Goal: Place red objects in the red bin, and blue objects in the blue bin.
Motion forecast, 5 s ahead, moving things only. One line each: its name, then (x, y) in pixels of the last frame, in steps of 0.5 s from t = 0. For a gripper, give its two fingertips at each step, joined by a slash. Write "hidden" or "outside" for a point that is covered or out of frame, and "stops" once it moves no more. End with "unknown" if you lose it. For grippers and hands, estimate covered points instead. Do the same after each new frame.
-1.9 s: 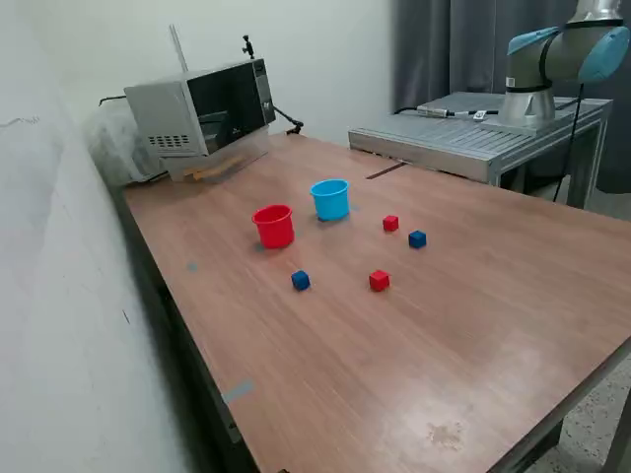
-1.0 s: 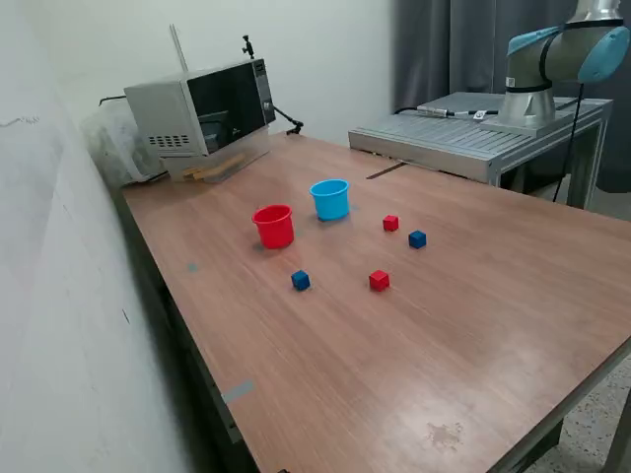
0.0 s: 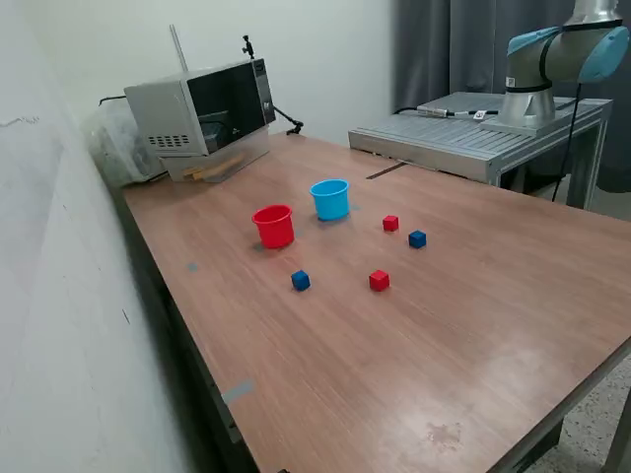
red cube: (390, 224) (390, 224) (390, 224) (390, 224) (390, 224) (390, 224) (386, 221) (375, 214) (335, 177) (299, 167) (270, 181)
gripper: outside (394, 75)/(434, 69) (391, 175)/(428, 179) (383, 191)/(418, 196) (381, 203)/(415, 208) (381, 212)/(415, 218) (391, 224)/(391, 224) (378, 218)/(378, 218) (337, 173)/(337, 173) (295, 162)/(295, 162) (268, 181)/(268, 181)

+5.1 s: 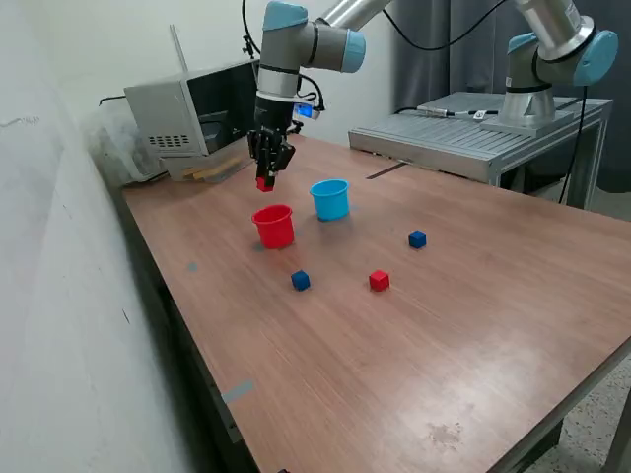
gripper: (265, 183)/(265, 183) (260, 187)/(260, 187) (253, 174)/(274, 187) (296, 141)/(324, 152) (355, 122)/(390, 129) (357, 155)/(393, 164) (350, 220)/(382, 236) (356, 250)/(387, 268) (371, 259)/(405, 276) (372, 263)/(408, 281) (364, 267)/(399, 284)

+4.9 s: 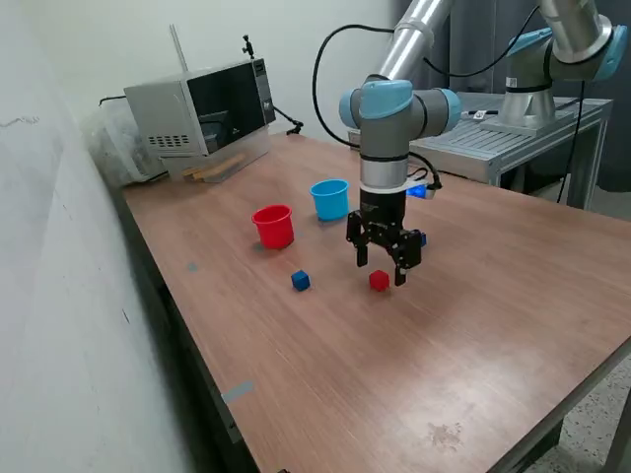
red cube: (379, 281) (379, 281) (364, 247) (297, 166) (273, 174) (270, 190) hidden hidden hidden hidden hidden
gripper: (365, 266)/(400, 283) (380, 283)/(380, 283) (364, 247)/(364, 247) (297, 169)/(297, 169) (274, 178)/(274, 178) (271, 196)/(271, 196) (267, 199)/(267, 199) (264, 173)/(278, 186) (319, 152)/(340, 163) (388, 150)/(422, 158) (403, 184)/(438, 193)

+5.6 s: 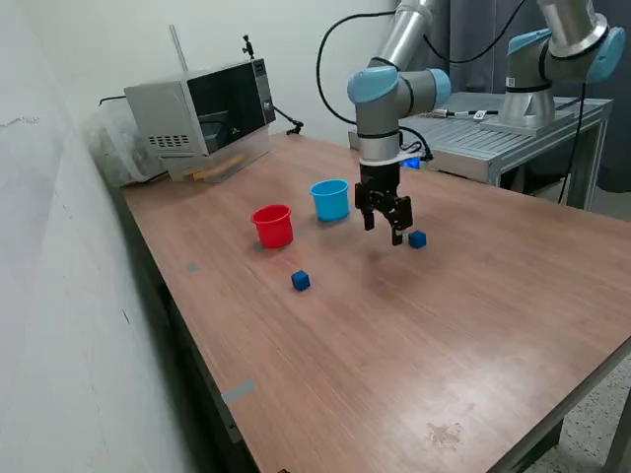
gripper: (372, 229)/(398, 243) (374, 224)/(400, 238) (399, 217)/(430, 229) (407, 217)/(440, 229) (402, 220)/(435, 232) (403, 224)/(435, 236) (419, 236)/(419, 236) (417, 235)/(417, 235) (387, 205)/(387, 205) (373, 179)/(373, 179) (429, 199)/(429, 199)

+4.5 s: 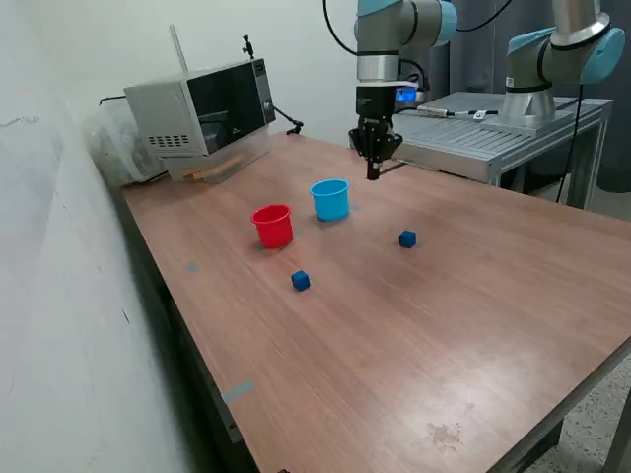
blue cube: (407, 238) (407, 238) (407, 238) (407, 238) (407, 238) (407, 238) (407, 238) (404, 236) (389, 222) (360, 201) (322, 173)
gripper: (373, 179)/(373, 179) (429, 199)/(429, 199) (396, 212)/(434, 219) (387, 219)/(424, 225) (394, 222)/(433, 228) (395, 229)/(434, 235) (391, 231)/(428, 239) (405, 240)/(405, 240) (395, 234)/(395, 234) (351, 193)/(351, 193) (320, 174)/(320, 174)

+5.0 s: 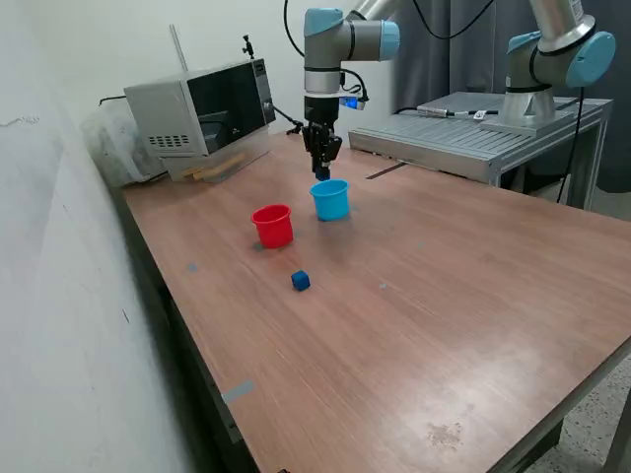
gripper: (320, 174)/(320, 174) (316, 171)/(316, 171) (313, 165)/(323, 172) (309, 157)/(327, 168) (325, 157)/(353, 167) (323, 184)/(358, 196) (317, 218)/(348, 233) (309, 231)/(336, 248) (300, 243)/(323, 262) (291, 253)/(312, 274) (292, 260)/(313, 281)

